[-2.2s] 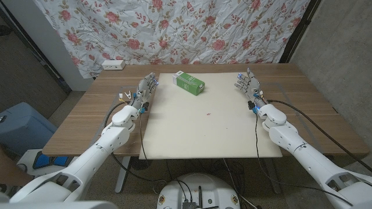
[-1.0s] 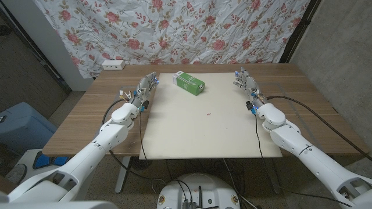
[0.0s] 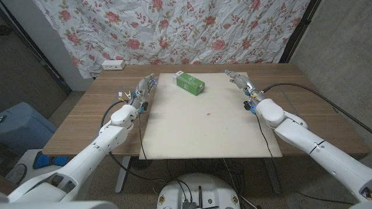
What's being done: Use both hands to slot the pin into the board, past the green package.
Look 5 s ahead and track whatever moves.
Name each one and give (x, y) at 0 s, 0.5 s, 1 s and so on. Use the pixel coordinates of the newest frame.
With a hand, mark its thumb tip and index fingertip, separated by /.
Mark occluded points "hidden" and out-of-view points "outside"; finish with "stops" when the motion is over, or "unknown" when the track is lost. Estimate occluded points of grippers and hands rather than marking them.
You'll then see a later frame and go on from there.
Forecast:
left robot hand: (153, 74)/(156, 82) (151, 74)/(153, 82) (150, 75)/(153, 82) (149, 75)/(152, 83) (149, 76)/(152, 84) (148, 76)/(151, 84) (148, 76)/(151, 84) (148, 77)/(151, 85) stops
right robot hand: (226, 71)/(226, 71) (216, 75)/(218, 71) (211, 82)/(215, 74) (209, 90)/(212, 79) (209, 97)/(211, 84) (209, 103)/(210, 89) (210, 108)/(208, 94) (209, 112)/(207, 98) (210, 115)/(206, 103) (211, 117)/(207, 106) (211, 118)/(207, 108)

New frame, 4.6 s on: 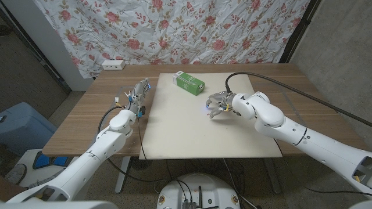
right robot hand: (211, 118)/(207, 107) (211, 118)/(207, 109) (210, 118)/(206, 110) (210, 118)/(206, 111) (210, 118)/(207, 112) (209, 118)/(207, 113) stops

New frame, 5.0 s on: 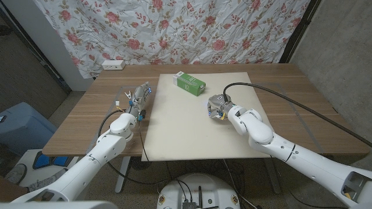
small red pin: (210, 116) (210, 116) (211, 116) (212, 114) (212, 110) (213, 106) (214, 103) (214, 100) (215, 99) stops
left robot hand: (148, 82)/(151, 90) (148, 83)/(151, 91) (147, 82)/(150, 90) (147, 81)/(150, 88) (150, 80)/(152, 87) (154, 80)/(154, 87) (160, 82)/(160, 85) (166, 84)/(166, 82) (172, 88)/(172, 84) (177, 93)/(177, 88) (183, 98)/(182, 92)
right robot hand: (210, 117)/(209, 114) (211, 118)/(210, 115) (212, 117)/(211, 115) (212, 115)/(212, 113) (212, 111)/(212, 109) (213, 107)/(213, 105) (213, 104)/(214, 102) (214, 101)/(215, 99) (214, 99)/(215, 97) stops

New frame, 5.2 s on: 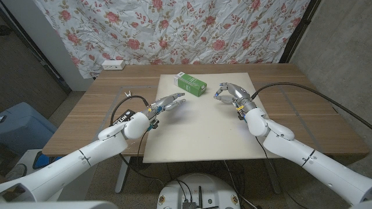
small red pin: (214, 96) (213, 96) (212, 96) (209, 96) (208, 98) (208, 100) (208, 102) (208, 104) (208, 106) (208, 107) (209, 109)
left robot hand: (185, 100)/(185, 94) (190, 105)/(191, 99) (192, 110)/(192, 103) (192, 112)/(192, 105) stops
right robot hand: (214, 97)/(215, 95) (213, 96)/(214, 95) (211, 96)/(212, 95) (209, 97)/(210, 95) (207, 98)/(209, 96) (207, 101)/(208, 99) (208, 103)/(208, 101) (208, 105)/(208, 103) (208, 106)/(208, 104) (208, 108)/(208, 106) (209, 109)/(209, 107)

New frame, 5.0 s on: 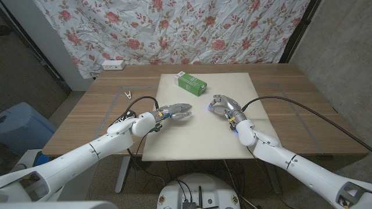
robot's right hand: (210, 108) (210, 109) (211, 110) (212, 111) (214, 112) (215, 112) (216, 113) (216, 112) stops

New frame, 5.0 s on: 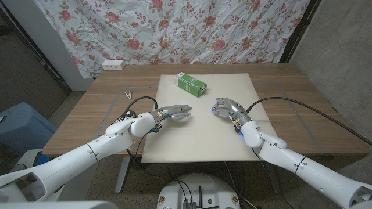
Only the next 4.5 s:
left robot hand: (191, 114)/(192, 107) (191, 114)/(192, 107) (191, 114)/(192, 107) (191, 114)/(192, 107) (191, 113)/(192, 107) (191, 113)/(192, 107) (189, 111)/(192, 106) (186, 104)/(189, 99) (178, 96)/(180, 91) (171, 87)/(171, 82)
right robot hand: (212, 113)/(212, 110) (211, 113)/(212, 109) (211, 113)/(212, 108) (211, 113)/(211, 105) (210, 113)/(211, 101) (209, 111)/(210, 98) (209, 108)/(211, 95) (211, 104)/(214, 92) (214, 96)/(218, 87) (217, 89)/(222, 83)

